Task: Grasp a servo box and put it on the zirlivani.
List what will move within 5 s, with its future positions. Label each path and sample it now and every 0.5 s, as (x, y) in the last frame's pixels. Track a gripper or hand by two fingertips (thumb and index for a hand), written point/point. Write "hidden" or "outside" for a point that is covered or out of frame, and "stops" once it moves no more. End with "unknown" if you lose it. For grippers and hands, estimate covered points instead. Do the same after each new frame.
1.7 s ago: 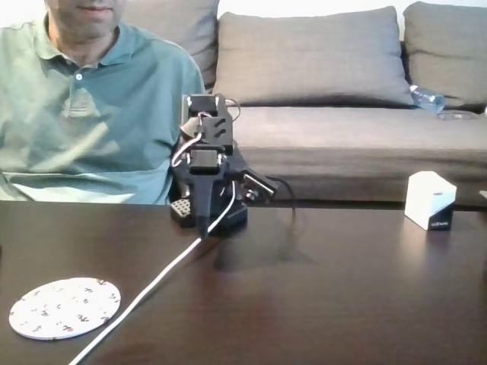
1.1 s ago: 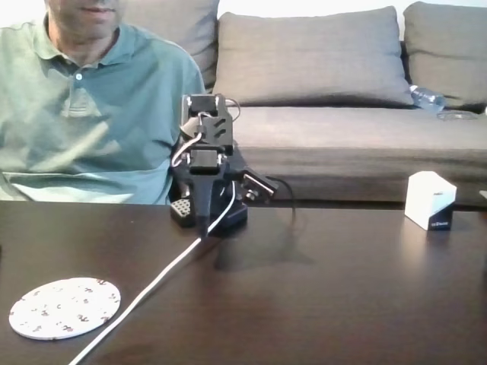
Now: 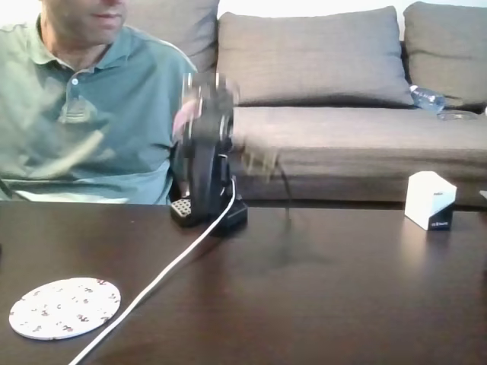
white and black servo box: (430, 201) (430, 201) (430, 201) (430, 201) (430, 201) (430, 201) (428, 201) (416, 201) (433, 179) (279, 149) (126, 119)
human hand: outside outside outside outside outside (14, 117)/(33, 120) (19, 138)/(40, 142) (27, 163)/(50, 170) (4, 113)/(16, 124) outside outside
gripper: (201, 214)/(201, 214) (298, 124)/(310, 119) (379, 151)/(391, 149) (391, 157)/(414, 151) (410, 151)/(430, 143) (401, 157)/(428, 146) (405, 183)/(432, 174) (405, 205)/(432, 197) (423, 198)/(441, 190) (423, 120)/(454, 102) (118, 126)/(109, 113)

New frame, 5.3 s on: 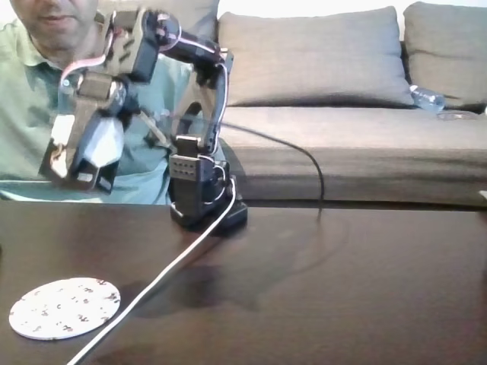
white and black servo box: (84, 153) (72, 232) (65, 270) (65, 272) (65, 274) stops
gripper: (86, 184)/(68, 178) (81, 255)/(59, 262) (78, 291)/(56, 304) (80, 290)/(45, 314) (85, 234)/(46, 248) (172, 149)/(170, 144) (178, 208)/(178, 208) (183, 240)/(183, 240) stops

